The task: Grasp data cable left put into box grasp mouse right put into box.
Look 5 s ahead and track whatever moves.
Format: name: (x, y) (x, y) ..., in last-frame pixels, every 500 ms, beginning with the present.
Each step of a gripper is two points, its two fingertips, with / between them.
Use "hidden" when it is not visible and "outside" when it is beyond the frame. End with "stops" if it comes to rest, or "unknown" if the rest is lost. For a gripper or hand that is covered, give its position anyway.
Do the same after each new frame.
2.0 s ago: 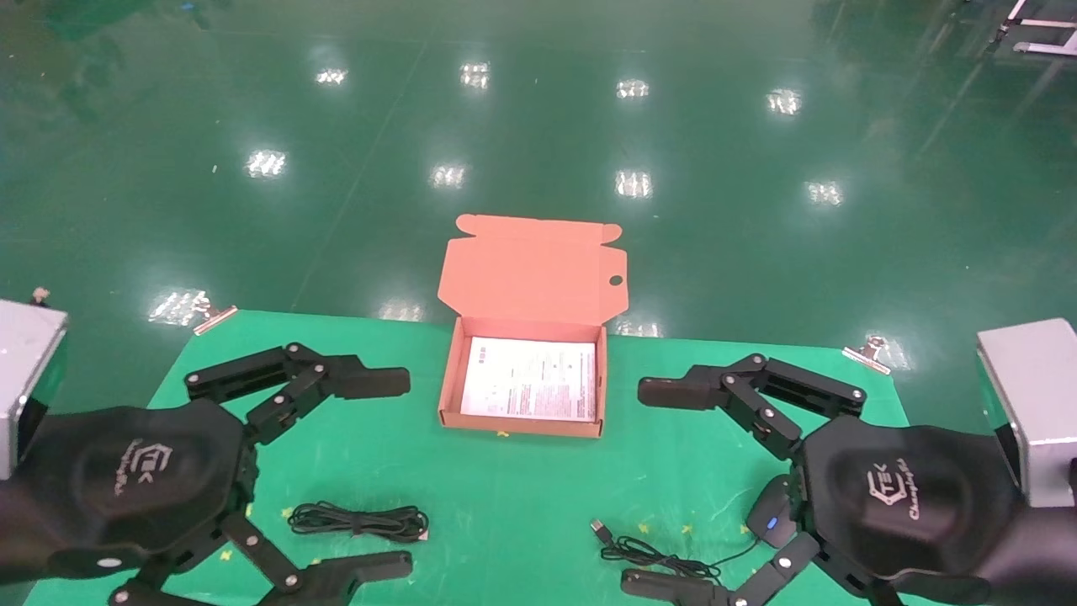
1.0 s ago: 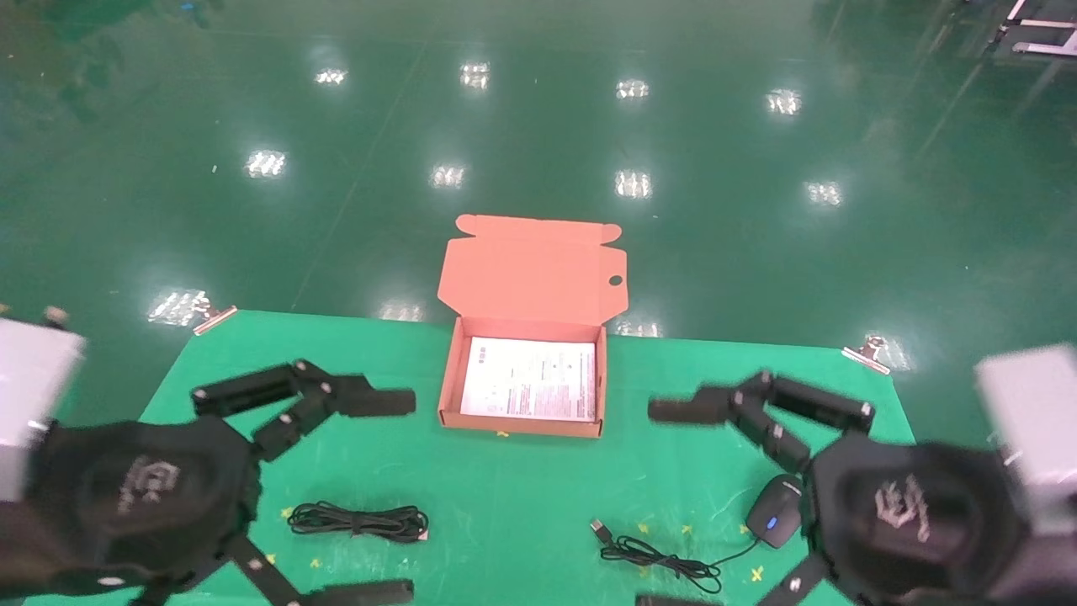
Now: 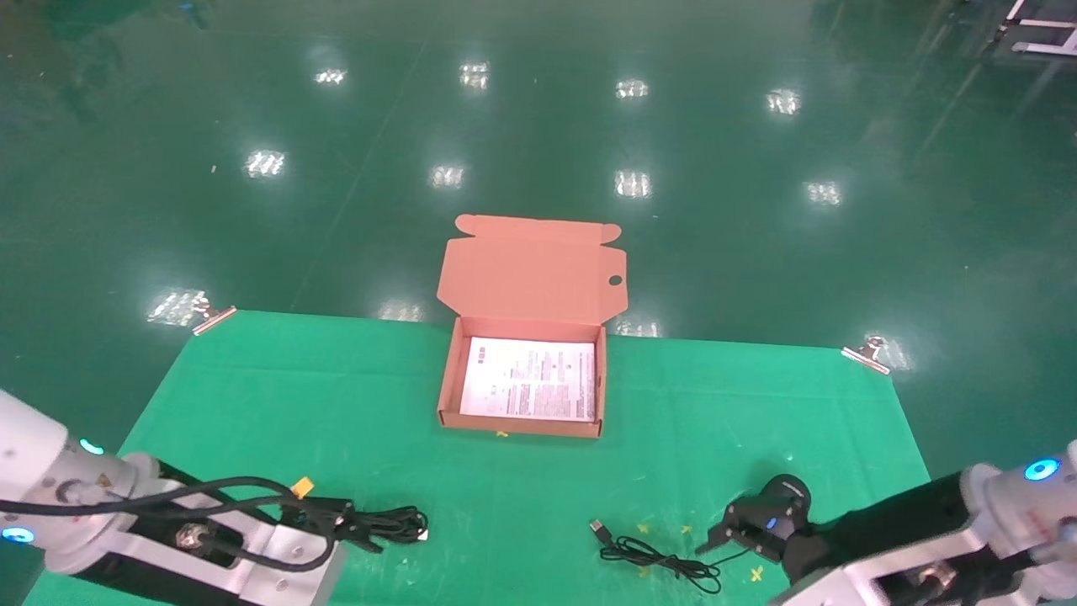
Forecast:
coiled black data cable: (358, 522) (358, 522) (358, 522) (358, 522) (358, 522) (358, 522) (359, 523) (360, 523) (350, 490) (338, 448) (345, 292)
black wired mouse: (776, 510) (776, 510) (776, 510) (776, 510) (776, 510) (776, 510) (776, 510) (776, 510) (766, 509) (754, 508) (642, 347)
robot's left gripper: outside/(379, 567) outside/(362, 533) (344, 588)/(361, 515) (344, 578)/(354, 510) (346, 563)/(352, 498) (341, 558)/(347, 494) (342, 555)/(347, 496) (346, 546)/(350, 508) (348, 533)/(350, 518) (332, 462)/(333, 455) (339, 300)/(339, 293)
robot's right gripper: outside/(718, 566) outside/(745, 542) outside/(729, 538) outside/(699, 544) outside/(681, 543) (699, 598)/(679, 529) (697, 594)/(679, 532) (691, 584)/(680, 547) (687, 572)/(683, 559) (699, 502)/(698, 498) (635, 257)/(636, 253)

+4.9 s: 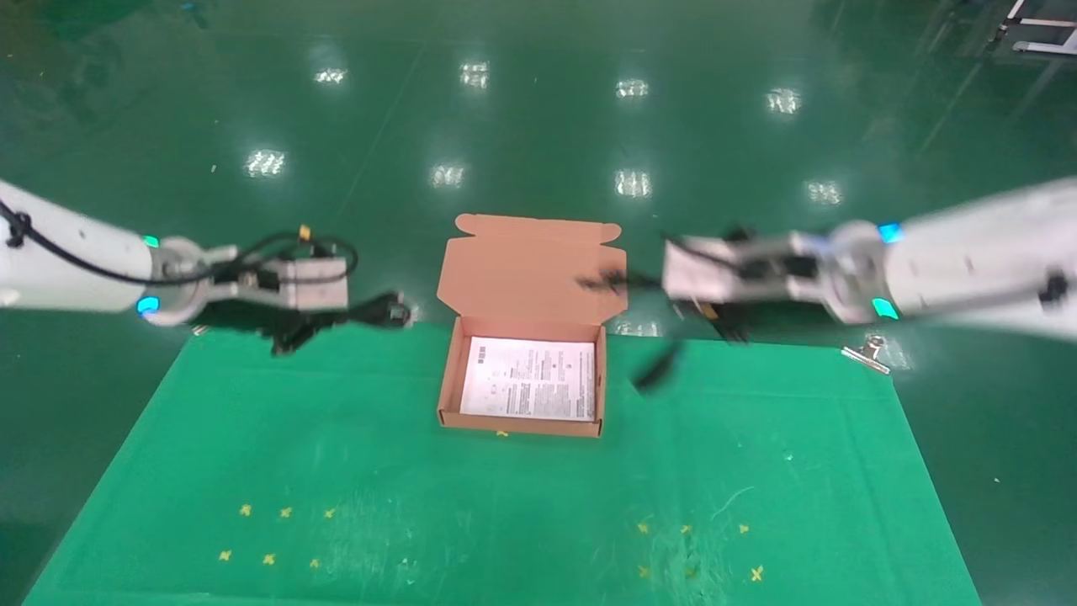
coiled black data cable: (338, 311) (371, 215) (378, 197) (364, 212) (325, 222) (321, 224) (321, 224) (321, 224) (327, 228) (380, 254) (475, 316)
black wired mouse: (656, 369) (583, 261) (557, 215) (547, 229) (544, 303) (517, 348) (503, 379) (498, 399) (509, 402) stops
robot's left gripper: (334, 331)/(334, 324) (360, 223)/(360, 215) (361, 211)/(361, 204) (327, 230)/(327, 223) (292, 236)/(292, 229) (291, 236)/(291, 230) (291, 237)/(291, 230) (291, 237)/(290, 230) (294, 238)/(294, 232) (365, 273)/(364, 267) (451, 323)/(451, 317)
robot's right gripper: (660, 305)/(660, 300) (549, 141)/(550, 136) (519, 115)/(519, 110) (513, 168)/(513, 163) (495, 247)/(495, 243) (470, 302)/(470, 298) (477, 343)/(478, 339) (520, 350)/(522, 347) (527, 360)/(530, 356) (568, 333)/(578, 316) (649, 304)/(670, 263)

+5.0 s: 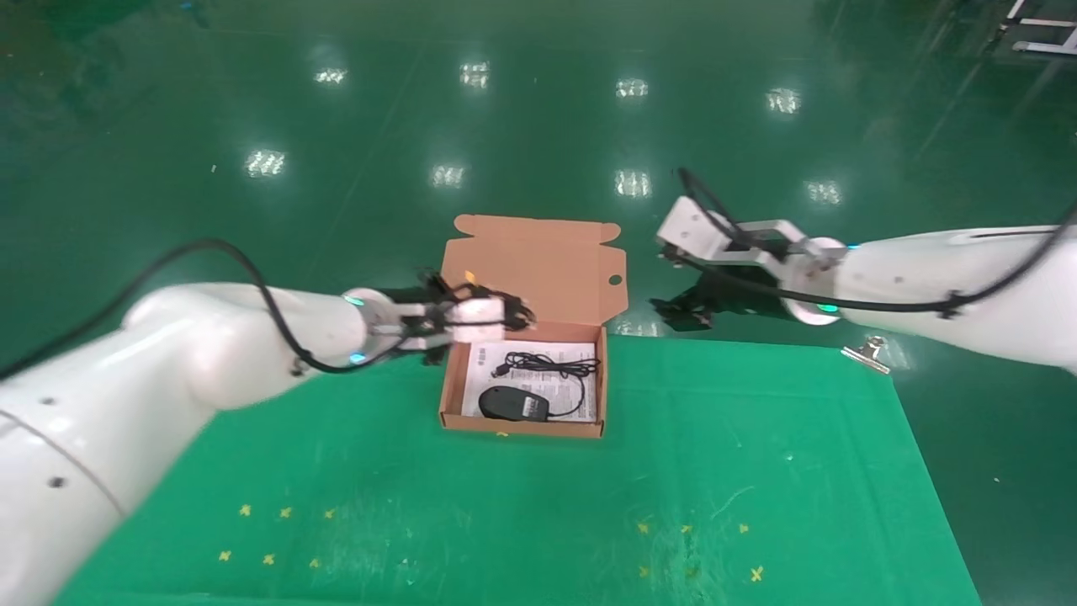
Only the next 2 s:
coiled black data cable: (475, 316) (523, 359) (526, 370) (521, 381) (523, 385)
robot's left gripper: (451, 323)/(451, 317) (500, 357)/(500, 351) (513, 373)/(514, 366) (499, 335)/(499, 316) (485, 321)/(473, 276)
robot's right gripper: (649, 304)/(670, 263) (685, 305)/(715, 249) (692, 305)/(724, 245) (704, 275)/(735, 211) (699, 303)/(728, 239)

